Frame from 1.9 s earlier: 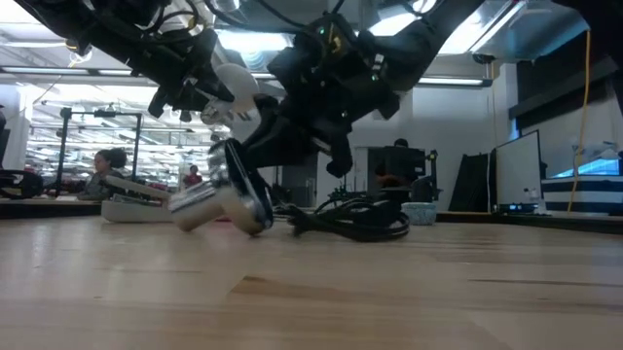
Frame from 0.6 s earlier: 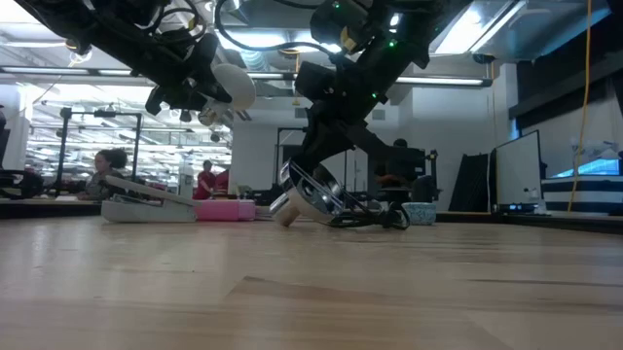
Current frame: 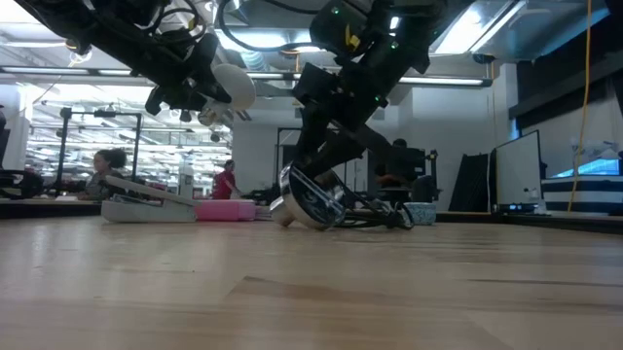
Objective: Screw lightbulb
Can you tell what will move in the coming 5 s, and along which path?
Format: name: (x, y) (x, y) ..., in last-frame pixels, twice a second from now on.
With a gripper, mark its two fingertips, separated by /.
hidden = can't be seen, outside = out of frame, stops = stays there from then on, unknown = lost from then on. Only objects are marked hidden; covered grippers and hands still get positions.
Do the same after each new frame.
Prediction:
chrome lamp socket with cord: (309, 197) (312, 196) (312, 196) (312, 196) (315, 195) (319, 194) (319, 194) (321, 196) (340, 185) (356, 139) (367, 75)
robot's right gripper: (306, 179)/(293, 168) (317, 161)/(300, 149) (319, 119)/(301, 112) (324, 164)/(303, 158) (316, 161)/(295, 157) (325, 147)/(302, 144) (331, 169)/(307, 167) (324, 173)/(316, 172) (314, 178)/(314, 178) (333, 169)/(332, 169) (319, 61)/(319, 61)

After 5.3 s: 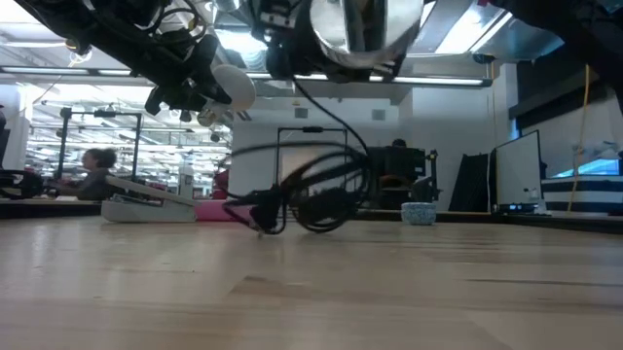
chrome lamp socket with cord: (365, 17) (363, 14) (428, 117) (376, 140) (324, 164) (324, 177) (337, 179) stops
white lightbulb: (229, 92) (229, 92) (229, 92) (229, 92) (229, 92) (229, 92) (227, 95) (225, 98) (223, 102) (220, 110) (222, 115)
robot's left gripper: (218, 109)/(228, 102) (218, 109)/(228, 102) (218, 109)/(228, 101) (218, 109)/(228, 101) (218, 109)/(228, 101) (218, 109)/(228, 102) (218, 110)/(228, 103) (213, 117)/(224, 111) (213, 118)/(224, 111) (206, 129)/(217, 122) (205, 132)/(216, 125)
robot's right gripper: outside outside (370, 106)/(370, 106) (362, 179)/(351, 179) (295, 177)/(279, 175) (277, 150)/(264, 149) (310, 157)/(297, 159) (315, 119)/(303, 117) (353, 54)/(342, 53) (398, 60)/(387, 58) (487, 98)/(477, 91)

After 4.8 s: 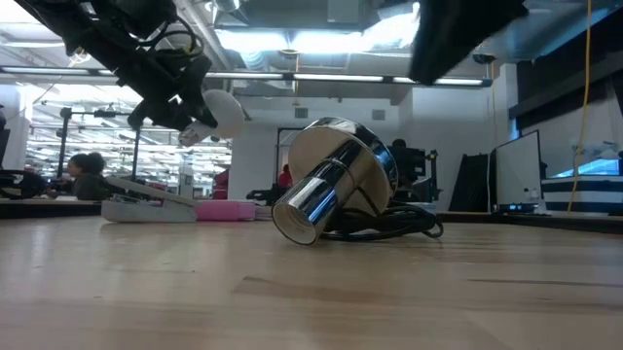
white lightbulb: (216, 116) (230, 115) (256, 118) stops
robot's left gripper: (203, 132)/(214, 126) (219, 131)/(229, 122) (245, 138)/(255, 127) stops
robot's right gripper: (435, 82)/(424, 78) (539, 103)/(529, 94) (532, 46)/(525, 40) (496, 78)/(496, 75) (435, 96)/(435, 96) (399, 135)/(399, 136) (394, 128)/(393, 129) (394, 142)/(390, 144) (392, 145)/(388, 146) (414, 170)/(405, 169) (432, 230)/(409, 218)

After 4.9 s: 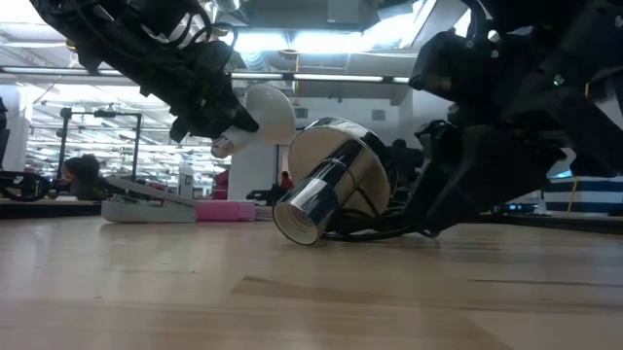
chrome lamp socket with cord: (337, 179) (335, 179) (329, 182) (328, 182) (328, 182) (328, 182) (329, 182) (329, 183) (329, 183) (323, 170) (312, 149)
robot's right gripper: (431, 230)/(409, 219) (416, 197)/(390, 196) (410, 196)/(387, 195) (469, 253)/(437, 242) (449, 240)/(423, 229) (400, 197)/(386, 188) (349, 155)/(346, 151) (348, 154)/(346, 149) (348, 155)/(346, 150) (348, 153)/(347, 152) (342, 146)/(342, 146)

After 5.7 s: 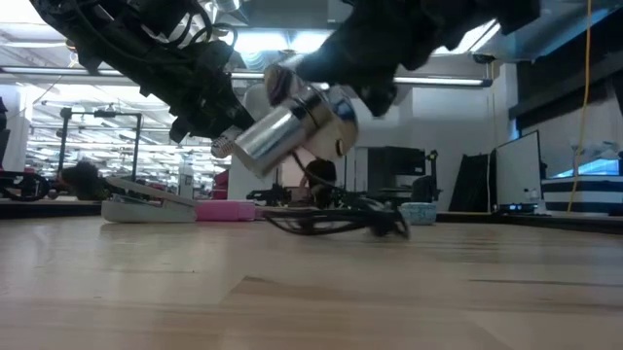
chrome lamp socket with cord: (298, 119) (282, 51) (307, 70) (307, 134) (277, 182) (253, 191) (236, 191) (233, 189) (225, 189) stops
white lightbulb: (259, 118) (250, 110) (242, 100) (241, 98) (239, 98) (239, 98) (239, 98) (239, 98) (239, 98) (237, 100) (235, 104)
robot's left gripper: (248, 139)/(256, 129) (239, 130)/(247, 120) (230, 117)/(238, 106) (230, 118)/(238, 106) (229, 119)/(237, 106) (230, 118)/(237, 106) (230, 118)/(237, 106) (230, 118)/(237, 107) (229, 118)/(237, 107) (223, 127)/(230, 117) (223, 127)/(230, 117)
robot's right gripper: (300, 73)/(300, 74) (307, 4)/(307, 4) (340, 44)/(340, 44) (331, 119)/(331, 119) (286, 152)/(285, 157) (269, 173)/(267, 179) (251, 155)/(249, 161) (267, 172)/(260, 186) (238, 163)/(228, 195) (239, 79)/(225, 113) (243, 31)/(228, 58)

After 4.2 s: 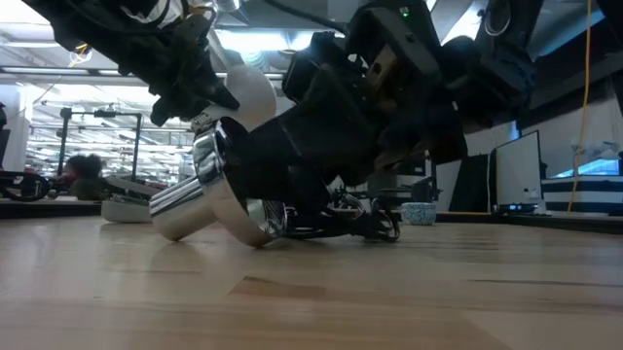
chrome lamp socket with cord: (221, 189) (222, 187) (222, 186) (222, 185) (217, 184) (214, 180) (226, 180) (251, 179) (277, 178) (311, 186) (315, 183)
white lightbulb: (238, 98) (236, 102) (234, 106) (233, 108) (233, 108) (233, 108) (233, 108) (233, 108) (233, 108) (233, 108) (219, 93)
robot's left gripper: (228, 120)/(236, 108) (223, 127)/(230, 117) (223, 127)/(230, 117) (222, 128)/(230, 118) (222, 128)/(230, 118) (222, 128)/(230, 118) (222, 128)/(230, 118) (222, 128)/(230, 118) (222, 128)/(230, 118) (222, 128)/(229, 118) (211, 116)/(212, 97)
robot's right gripper: (231, 152)/(222, 183) (242, 33)/(226, 69) (247, 64)/(233, 80) (255, 151)/(244, 148) (262, 168)/(251, 165) (283, 152)/(262, 153) (275, 168)/(266, 169) (266, 176)/(264, 176) (264, 149)/(264, 149) (326, 164)/(326, 163) (325, 150)/(325, 150)

